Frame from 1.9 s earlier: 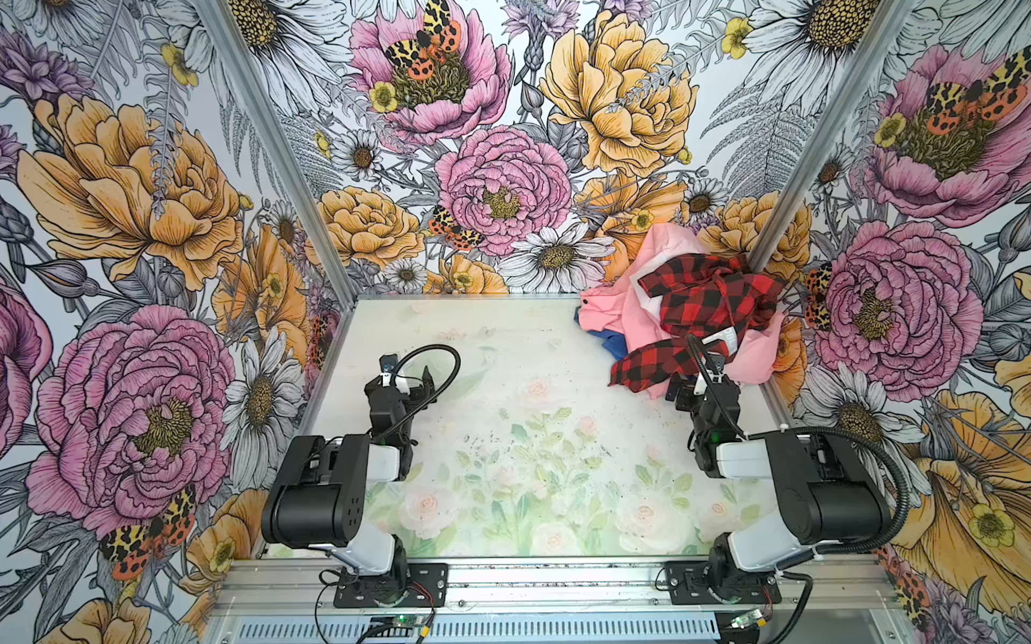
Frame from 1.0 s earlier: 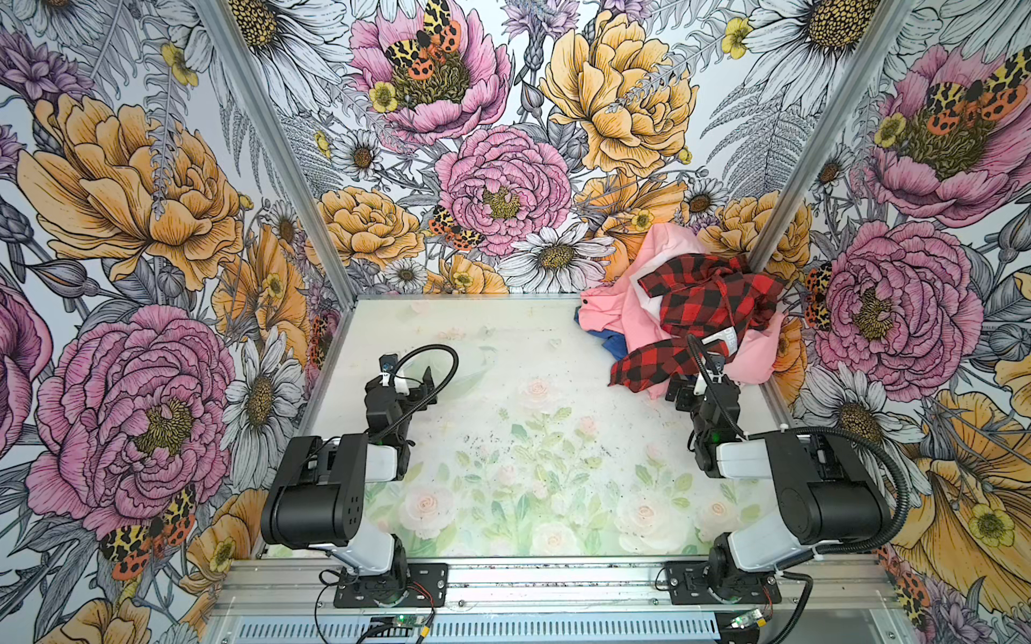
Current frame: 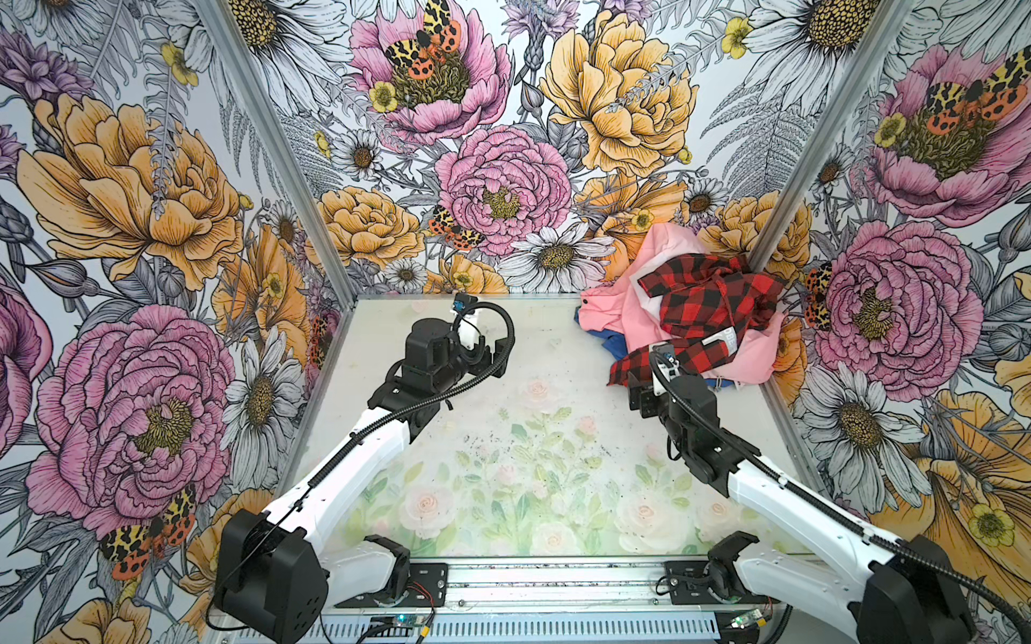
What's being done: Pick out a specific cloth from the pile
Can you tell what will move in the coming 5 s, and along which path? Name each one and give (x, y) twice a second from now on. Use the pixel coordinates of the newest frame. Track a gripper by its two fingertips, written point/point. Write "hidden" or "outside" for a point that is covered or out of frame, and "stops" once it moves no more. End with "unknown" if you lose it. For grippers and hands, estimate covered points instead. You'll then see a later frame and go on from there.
blue cloth: (631, 338) (631, 338) (631, 338) (631, 338) (631, 338) (665, 261) (715, 144) (589, 280) (483, 354) (489, 362) (496, 367)
red and black plaid cloth: (699, 314) (699, 314) (699, 314) (699, 314) (699, 314) (720, 332) (751, 359) (757, 365) stops
white cloth: (680, 309) (680, 309) (680, 309) (680, 309) (680, 309) (686, 319) (694, 334) stops
left gripper: (477, 335)/(512, 341) (480, 348)/(511, 356) (478, 348)/(508, 356) (471, 343)/(502, 351) (468, 340)/(499, 348) (463, 337)/(495, 346) (457, 333)/(489, 343) (431, 361)/(466, 367) (416, 374)/(451, 378) (452, 356)/(481, 362) (454, 328)/(474, 329)
right gripper: (631, 391)/(662, 383) (593, 368)/(615, 361) (584, 349)/(601, 344) (587, 345)/(603, 340) (591, 344)/(607, 339) outside outside (466, 261)/(470, 250) (472, 290)/(477, 279) (520, 356)/(525, 340) (579, 410)/(579, 388)

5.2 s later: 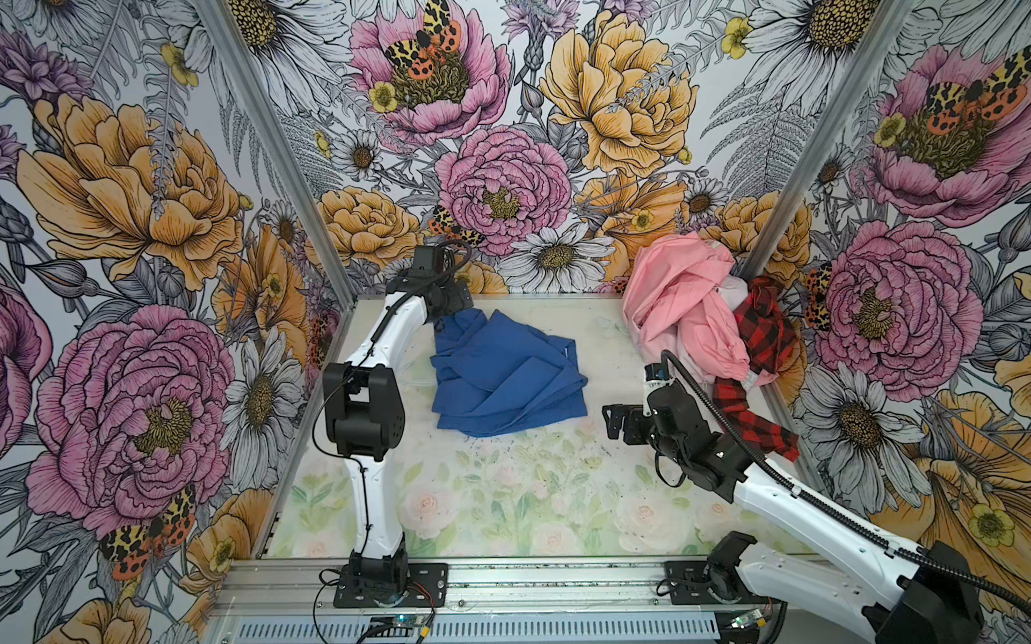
blue cloth: (499, 369) (497, 366) (496, 365) (501, 368) (508, 373) (515, 377) (514, 377) (514, 377) (517, 377) (497, 358) (466, 330)
left gripper: (451, 314)/(467, 311) (439, 308)/(455, 303) (443, 304)/(459, 300) (469, 321)/(485, 316) (511, 356)/(526, 349) (544, 383)/(559, 374) (487, 344)/(505, 345) (441, 349)/(462, 356) (459, 351)/(476, 368) (456, 329)/(469, 341) (440, 299)/(451, 296)
right gripper: (607, 435)/(604, 409) (602, 440)/(595, 413) (605, 436)/(594, 407) (613, 437)/(601, 405) (618, 444)/(606, 411) (621, 451)/(610, 417) (616, 449)/(605, 416) (613, 445)/(600, 413) (612, 444)/(598, 412) (618, 446)/(604, 411) (623, 448)/(611, 411)

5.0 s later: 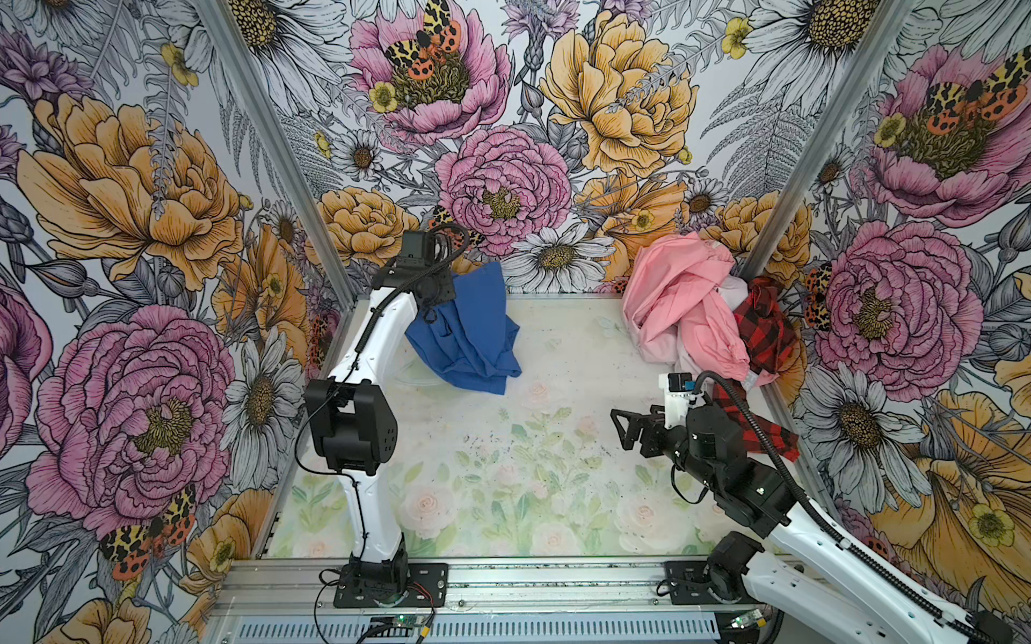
blue cloth: (466, 330) (436, 338) (434, 339) (446, 342) (452, 343) (455, 345) (463, 349) stops
left gripper: (440, 299)/(451, 296) (425, 314)/(436, 309) (451, 318)/(465, 314) (458, 337)/(477, 332) (466, 332)/(483, 331) (492, 311)/(499, 326) (503, 321)/(509, 330) (518, 360)/(528, 341) (517, 363)/(528, 347) (525, 359)/(538, 367) (526, 353)/(541, 380)

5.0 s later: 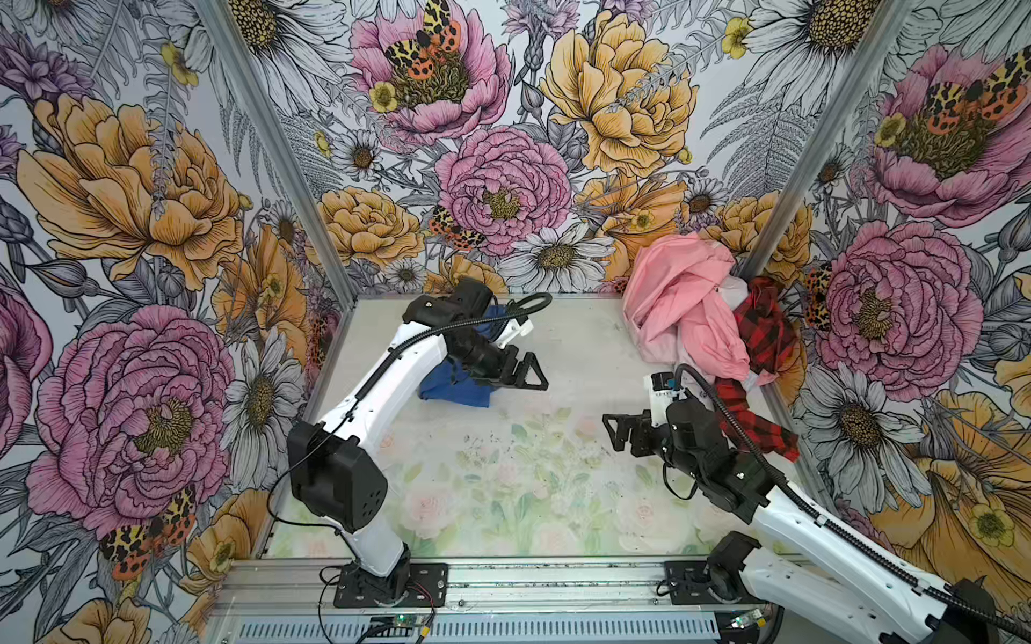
blue cloth: (467, 353) (467, 354) (467, 353) (466, 333) stops
left gripper: (532, 356)/(548, 386) (460, 333)/(473, 315) (452, 363)/(479, 352) (449, 336)/(473, 327) (422, 316)/(440, 320) (362, 411)/(405, 405) (370, 397)/(419, 388) (375, 385)/(424, 377) stops
right gripper: (615, 449)/(603, 415) (612, 449)/(597, 417) (608, 446)/(595, 416) (608, 438)/(596, 407) (630, 423)/(619, 388) (657, 429)/(654, 393) (679, 426)/(688, 393) (671, 432)/(682, 401) (664, 423)/(673, 393) (664, 404)/(670, 375) (664, 408)/(670, 379)

